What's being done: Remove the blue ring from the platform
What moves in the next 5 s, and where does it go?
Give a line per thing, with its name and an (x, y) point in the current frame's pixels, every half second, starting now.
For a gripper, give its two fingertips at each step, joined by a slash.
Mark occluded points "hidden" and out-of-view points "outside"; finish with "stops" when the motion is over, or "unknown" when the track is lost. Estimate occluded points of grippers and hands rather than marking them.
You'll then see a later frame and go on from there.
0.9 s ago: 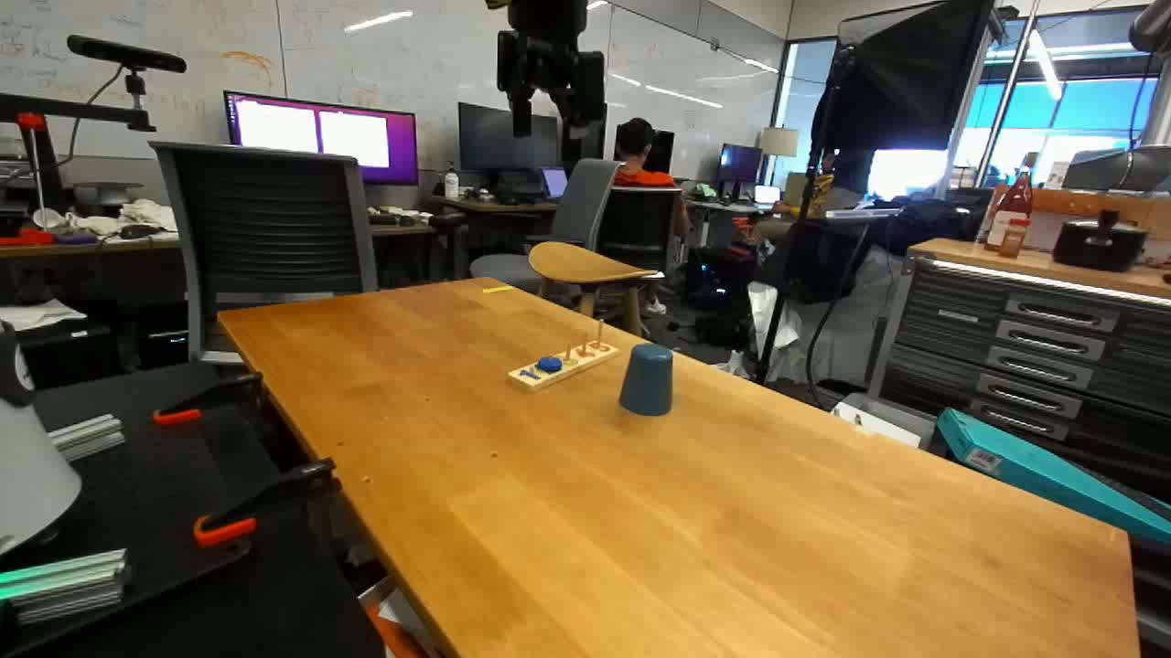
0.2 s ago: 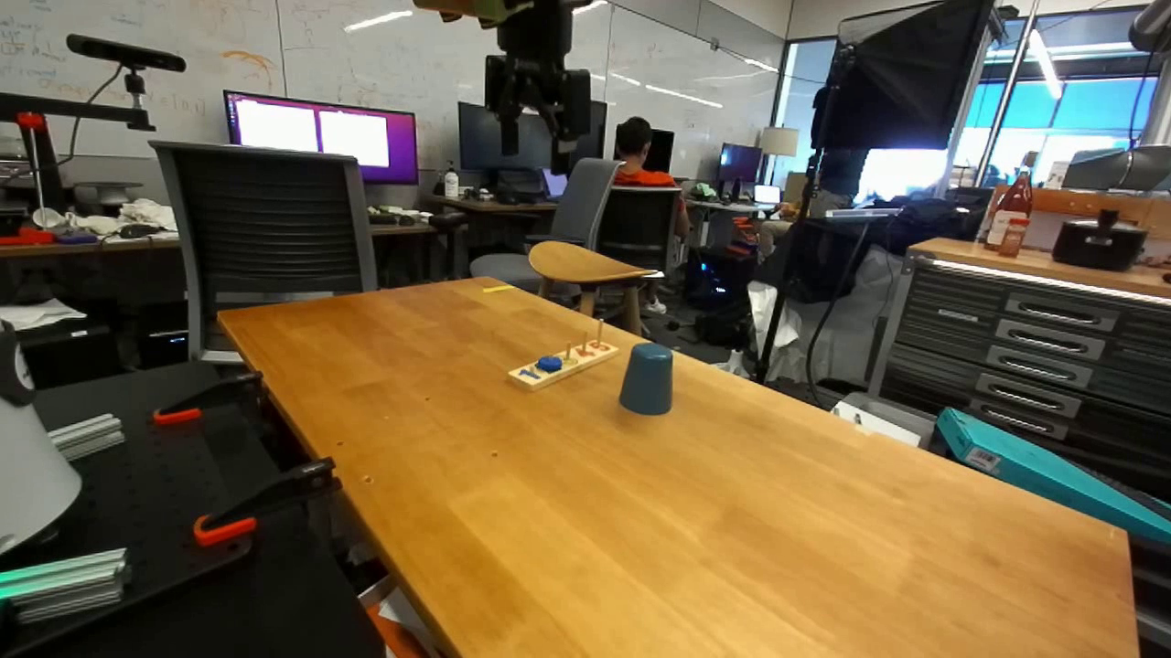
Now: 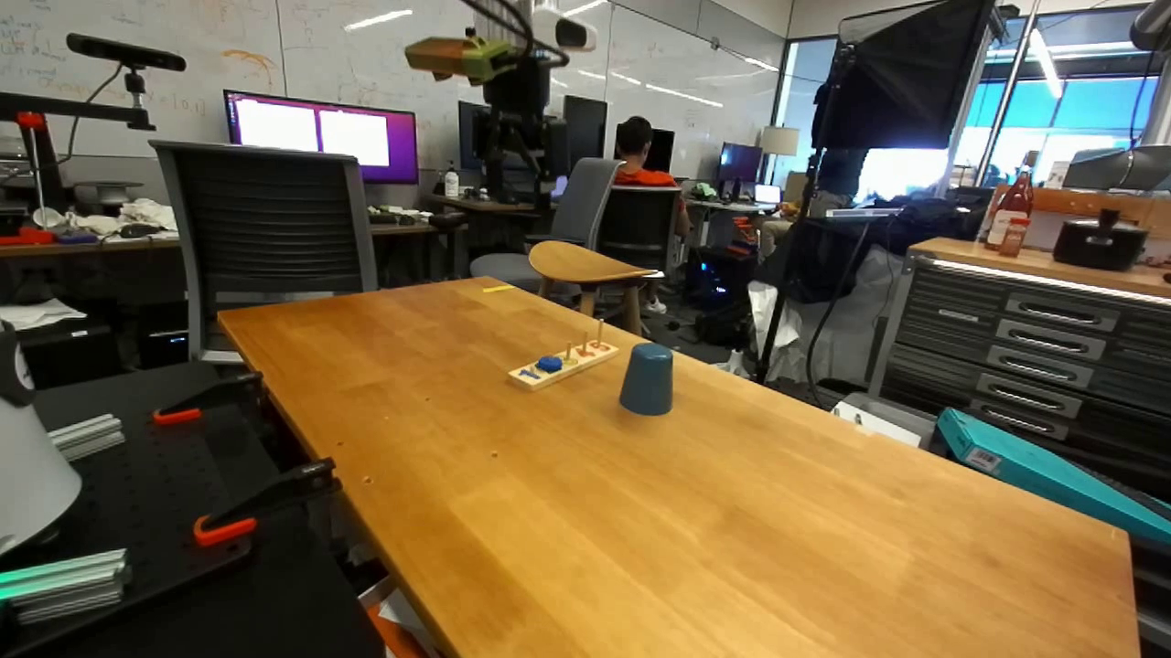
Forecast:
gripper: (543, 210)/(498, 196) (554, 295)/(515, 283) (573, 332)/(536, 319) (573, 357)/(537, 342) (562, 373)/(536, 361) (555, 372)/(549, 369) (549, 368)/(546, 367) (545, 369)/(542, 367) (535, 374)/(532, 373) (535, 383)/(512, 371) (539, 376)/(503, 359)

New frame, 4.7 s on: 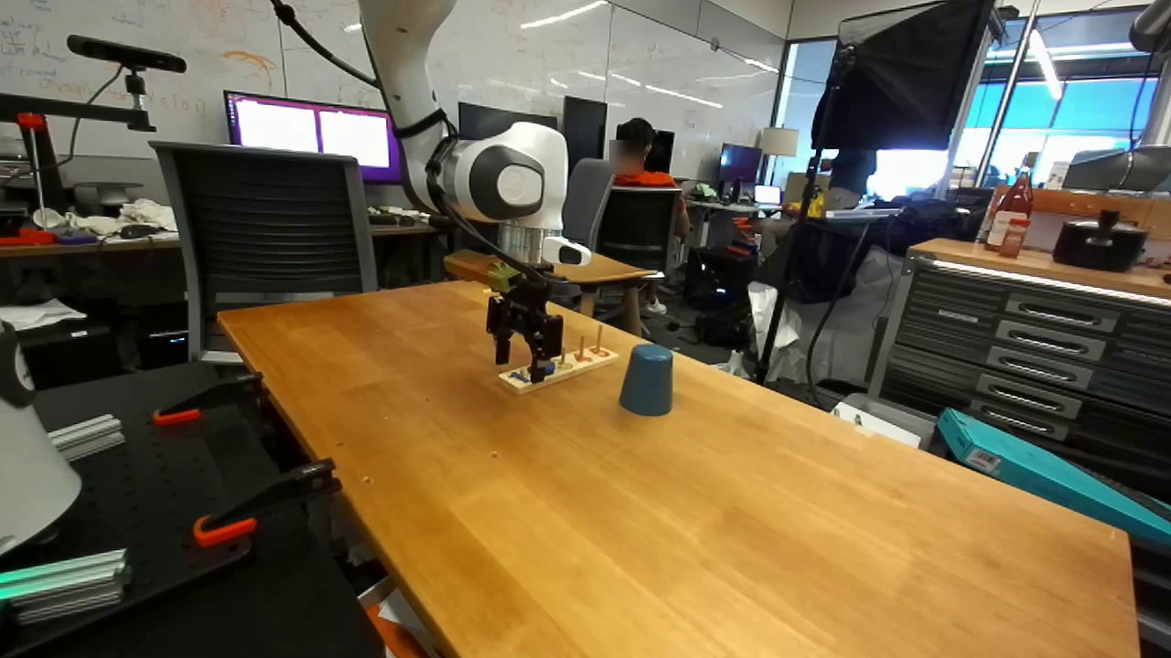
blue ring: (542, 367) (542, 367) (542, 367) (542, 367) (542, 367) (541, 366) (540, 364) (549, 353) (578, 327) (613, 370) (608, 396)
gripper: (536, 382)/(504, 366) (545, 369)/(509, 353) (560, 368)/(525, 353) (555, 381)/(529, 369) (558, 375)/(522, 358) (554, 372)/(528, 360) (552, 371)/(536, 363) (555, 359)/(539, 351) (588, 334)/(572, 327) (626, 379)/(608, 371) (620, 401)/(596, 389)

